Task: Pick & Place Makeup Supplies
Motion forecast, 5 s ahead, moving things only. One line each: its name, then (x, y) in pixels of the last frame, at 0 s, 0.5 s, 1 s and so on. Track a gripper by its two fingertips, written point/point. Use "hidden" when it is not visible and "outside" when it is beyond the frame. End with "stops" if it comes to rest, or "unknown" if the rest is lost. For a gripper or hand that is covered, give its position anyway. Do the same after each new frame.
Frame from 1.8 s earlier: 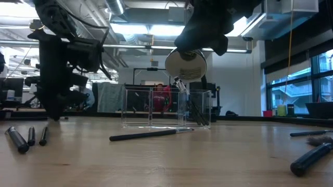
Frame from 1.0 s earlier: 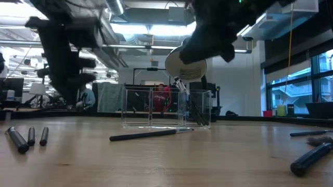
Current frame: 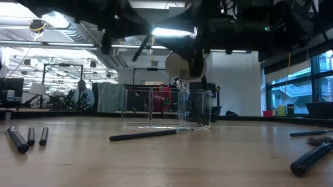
slim black makeup brush: (146, 41) (151, 37) (152, 37) (153, 38) (156, 42) (175, 44) (189, 71) (190, 95) (189, 100) stops
robot's left gripper: (154, 31)/(155, 30) (160, 28)/(161, 27) (161, 27)/(161, 26) (161, 28)/(162, 27) (163, 31)/(163, 30) (154, 41)/(158, 34) (149, 49)/(153, 43) (147, 53)/(151, 48) (129, 83)/(131, 79) (123, 90)/(124, 89) (142, 92)/(144, 91)
robot's right gripper: (155, 24)/(156, 38) (155, 19)/(156, 32) (155, 24)/(156, 33) (154, 24)/(155, 31) (154, 33)/(154, 36) (172, 42)/(173, 44) (186, 68)/(187, 70) (186, 72)/(191, 76) (201, 29)/(203, 37) (202, 33)/(203, 40) (209, 53)/(211, 57)

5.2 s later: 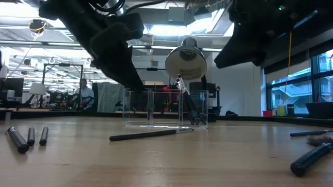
slim black makeup brush: (151, 135) (151, 135) (151, 135) (151, 135) (152, 128) (153, 121) (155, 113) (143, 82) (131, 50) (147, 43) (167, 20)
robot's left gripper: (142, 92)/(144, 92) (148, 88)/(150, 86) (170, 117)/(175, 115) (173, 116)/(180, 115) (173, 132)/(180, 133) (172, 134)/(173, 134) (178, 111)/(179, 111) (169, 44)/(170, 43) (139, 26)/(140, 25) (166, 36)/(166, 36) (186, 6)/(186, 5)
robot's right gripper: (215, 63)/(216, 66) (210, 58)/(211, 61) (220, 60)/(221, 63) (225, 61)/(226, 64) (225, 61)/(226, 64) (225, 60)/(226, 64) (227, 64)/(228, 67) (229, 66)/(230, 69) (230, 65)/(231, 68) (230, 65)/(231, 68) (232, 67)/(233, 70)

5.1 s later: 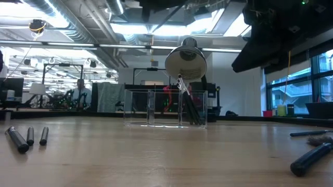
slim black makeup brush: (171, 16) (165, 23) (173, 56) (175, 57) (177, 53) (177, 51) (177, 51) (178, 52) (180, 55) (177, 46) (165, 59)
robot's left gripper: (188, 2)/(188, 1) (173, 9)/(173, 8) (180, 42)/(180, 41) (183, 44)/(183, 43) (186, 38)/(186, 37) (186, 35)/(186, 34) (186, 34)/(186, 34) (186, 35)/(186, 34) (186, 37)/(186, 35) (181, 35)/(184, 29) (153, 38)/(159, 40)
robot's right gripper: (232, 68)/(234, 71) (233, 69)/(234, 71) (233, 68)/(234, 71) (224, 60)/(226, 63) (188, 11)/(193, 23) (184, 19)/(190, 30) (183, 24)/(187, 31) (183, 28)/(184, 30) (181, 31)/(182, 33) (173, 19)/(174, 20) (161, 42)/(162, 43)

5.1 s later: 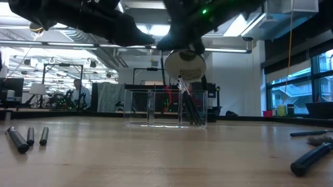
slim black makeup brush: (162, 62) (160, 94) (161, 100) stops
flat-tipped black makeup brush: (315, 133) (315, 133) (315, 133) (315, 133) (315, 133) (315, 133) (315, 133) (316, 133) (317, 133) (307, 130) (263, 123)
robot's left gripper: (148, 40)/(155, 42) (136, 37)/(143, 40) (135, 41)/(141, 45) (134, 47)/(140, 51) (138, 45)/(143, 50) (133, 47)/(137, 54) (132, 47)/(136, 55) (131, 49)/(135, 57) (131, 49)/(135, 56) (131, 48)/(135, 56) (125, 45)/(129, 52)
robot's right gripper: (157, 49)/(158, 50) (152, 74)/(155, 74) (155, 64)/(160, 65) (236, 55)/(241, 59) (317, 85)/(325, 84) (320, 113)/outside (310, 126)/(329, 128) (312, 134)/(331, 136) (307, 135)/(318, 135) (293, 132)/(295, 132) (235, 74)/(236, 74)

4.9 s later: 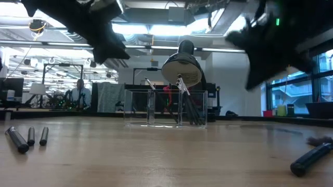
slim black makeup brush: (189, 100) (189, 100) (189, 100) (187, 100) (182, 100) stops
flat-tipped black makeup brush: (270, 119) (245, 130) (233, 131) (232, 125) (249, 109) (212, 108) (196, 134) (215, 144) (249, 155) (255, 155) (222, 125)
clear acrylic organizer: (165, 108) (165, 108) (165, 108) (163, 108) (157, 108) stops
robot's left gripper: (126, 49)/(130, 58) (116, 23)/(122, 25) (109, 27)/(114, 30) (110, 27)/(114, 29) (109, 27)/(114, 30) (109, 28)/(114, 30) (108, 29)/(113, 32) stops
robot's right gripper: (246, 90)/(246, 90) (227, 89)/(230, 90) (215, 126)/(223, 127) (222, 138)/(225, 139) (232, 106)/(233, 106) (188, 47)/(188, 47) (175, 96)/(177, 97) (176, 87)/(176, 90) (240, 151)/(223, 147) (226, 166)/(221, 164) (218, 158)/(215, 155)

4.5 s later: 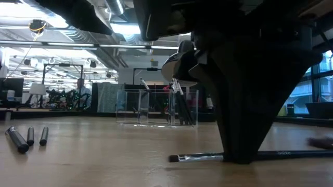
flat-tipped black makeup brush: (255, 155) (222, 125) (188, 97) (147, 76) (115, 59) (130, 60) (154, 69) (159, 90) (159, 103) stops
robot's left gripper: (108, 31)/(112, 34) (108, 31)/(112, 34) (108, 32)/(111, 35) (97, 35)/(101, 38) (88, 41)/(91, 42) (86, 45)/(89, 46) (86, 44)/(89, 45) (86, 44)/(89, 45) (86, 44)/(89, 45) (86, 45)/(89, 46) (97, 44)/(100, 47)
robot's right gripper: (226, 166)/(221, 164) (218, 158)/(215, 155) (163, 93)/(162, 92) (123, 42)/(124, 42) (96, 49)/(98, 50) (128, 34)/(129, 35) (151, 61)/(153, 61) (153, 69)/(156, 71) (150, 69)/(156, 72) (161, 42)/(167, 46) (203, 38)/(207, 43)

